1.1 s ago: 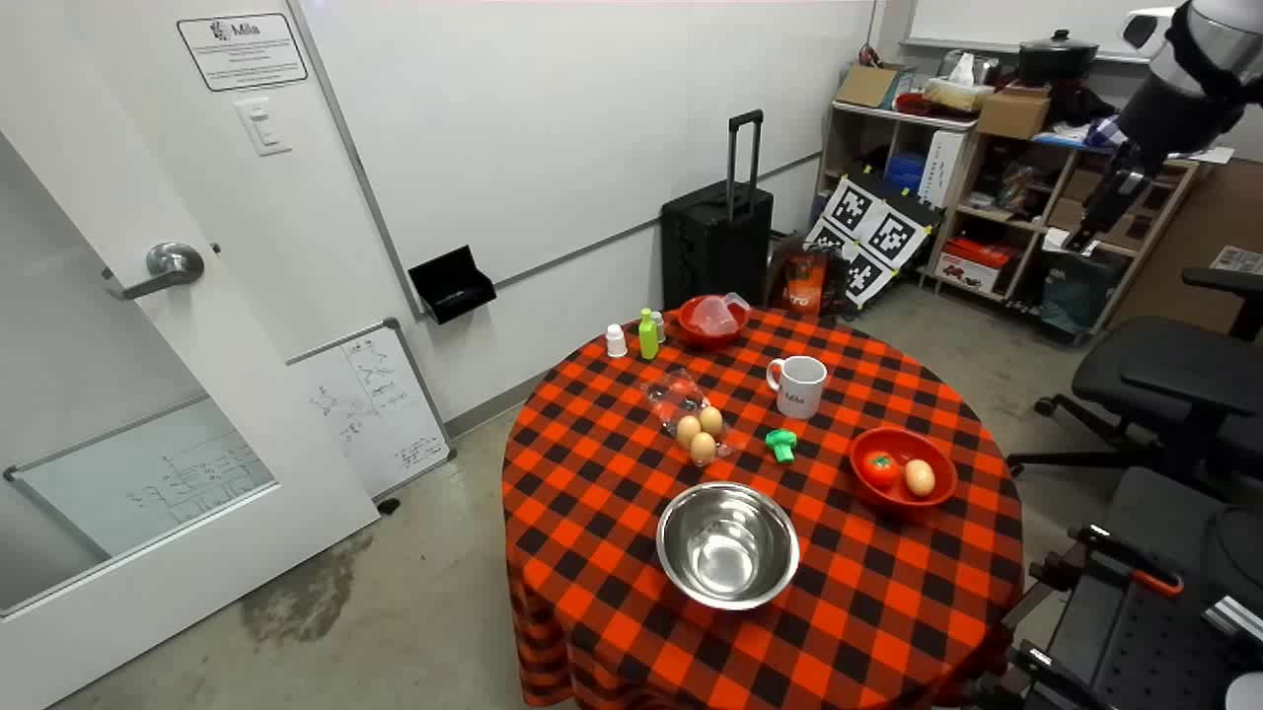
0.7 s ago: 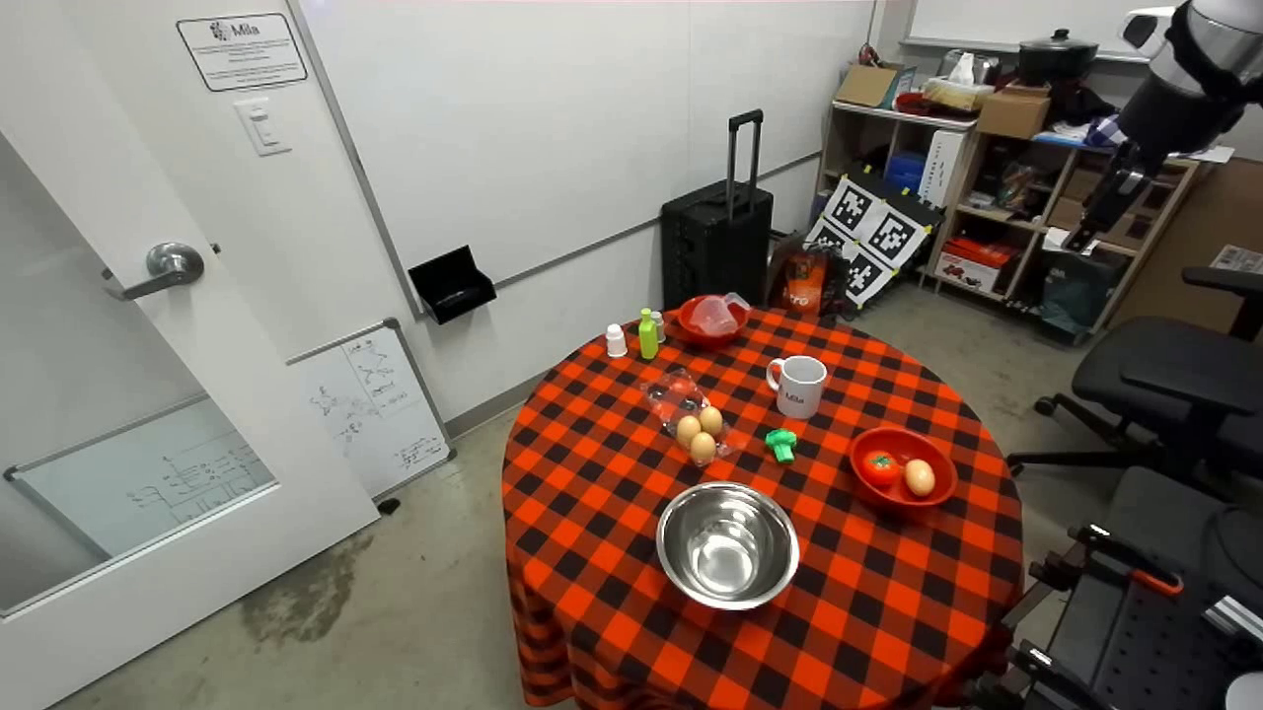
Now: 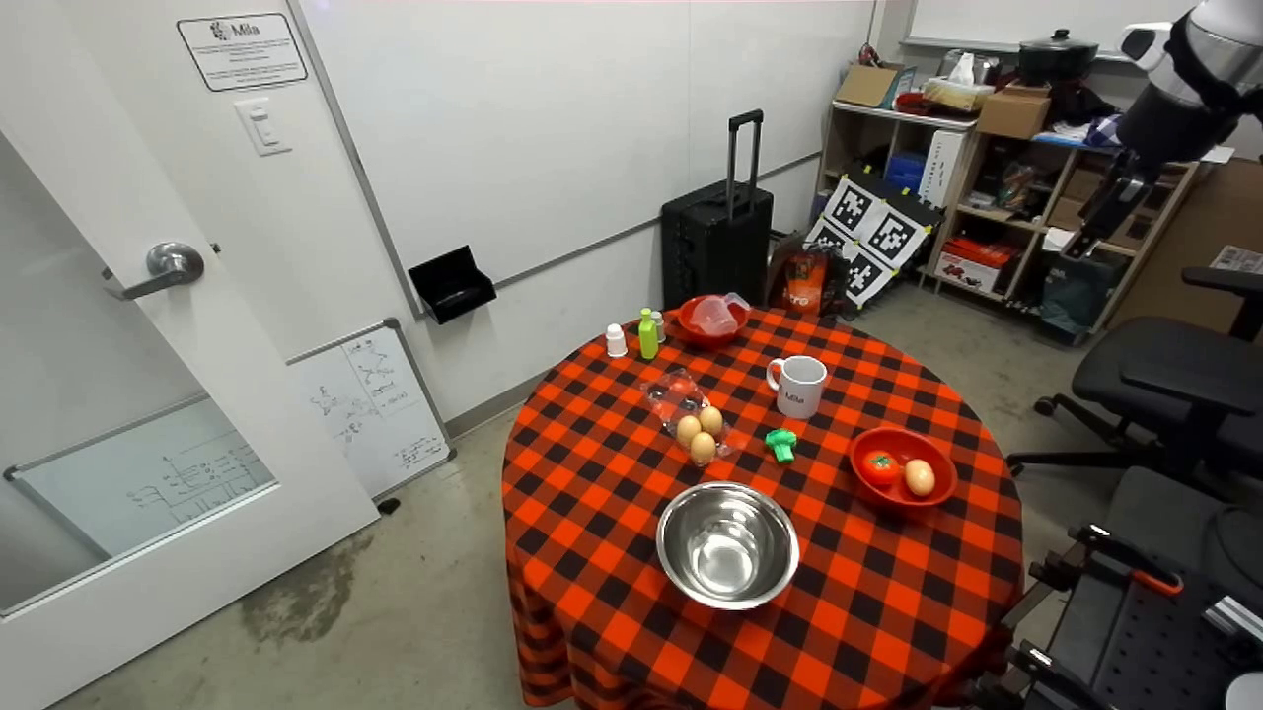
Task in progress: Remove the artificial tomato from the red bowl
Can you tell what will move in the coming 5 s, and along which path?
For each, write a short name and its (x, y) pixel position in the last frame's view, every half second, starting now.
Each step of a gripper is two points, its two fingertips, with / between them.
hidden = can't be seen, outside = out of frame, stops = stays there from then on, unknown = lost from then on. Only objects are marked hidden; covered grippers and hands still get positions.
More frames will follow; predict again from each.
gripper: (1086, 216)/(1069, 254) (1053, 253)/(1046, 283) (1000, 303)/(992, 331) (958, 364)/(946, 393) (930, 405)/(918, 433) (908, 434)/(899, 463) (900, 443)/(892, 471) (892, 449)/(884, 479) (888, 453)/(880, 483) stops

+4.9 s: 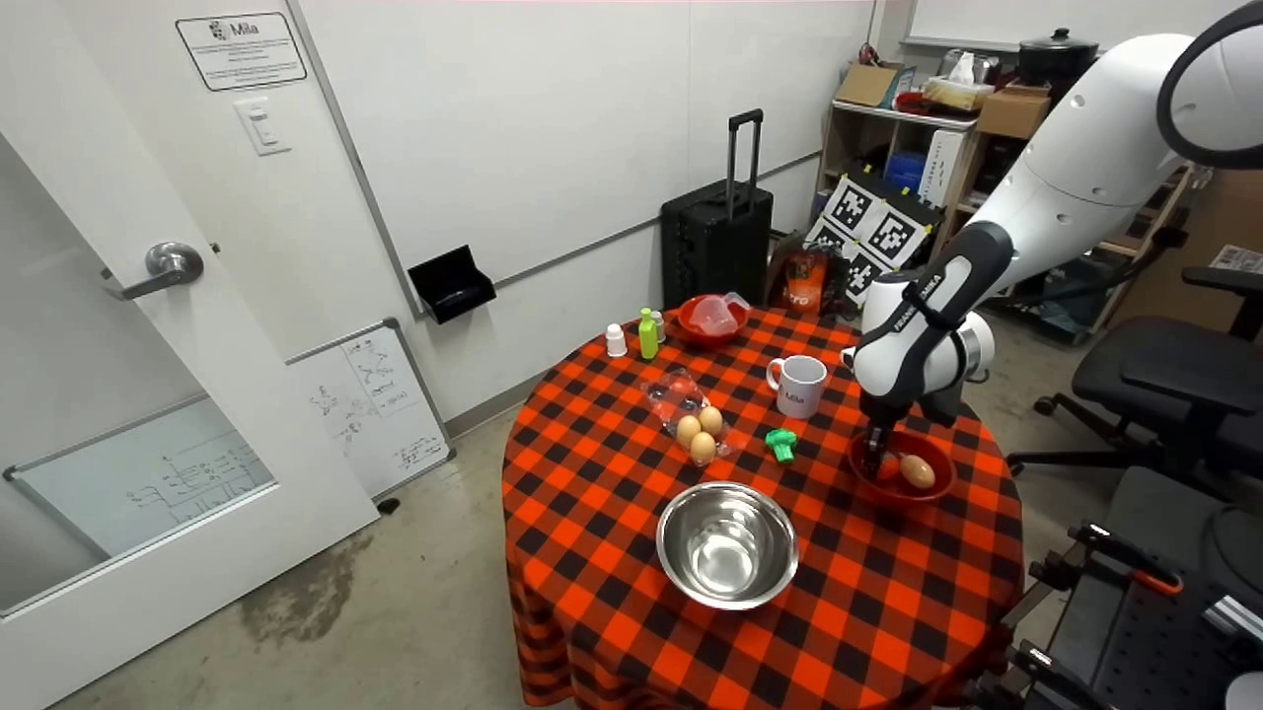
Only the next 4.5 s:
red artificial tomato: (880, 465) (881, 444) (868, 422) (846, 435) (840, 467) (817, 486) (799, 479) stops
gripper: (880, 458)/(873, 478) (883, 435)/(875, 455) (863, 406)/(859, 428) (832, 422)/(837, 445) (829, 459)/(837, 482) (809, 476)/(818, 500) (793, 469)/(802, 495) (794, 459)/(803, 496) (798, 447)/(806, 482) (808, 413)/(814, 448)

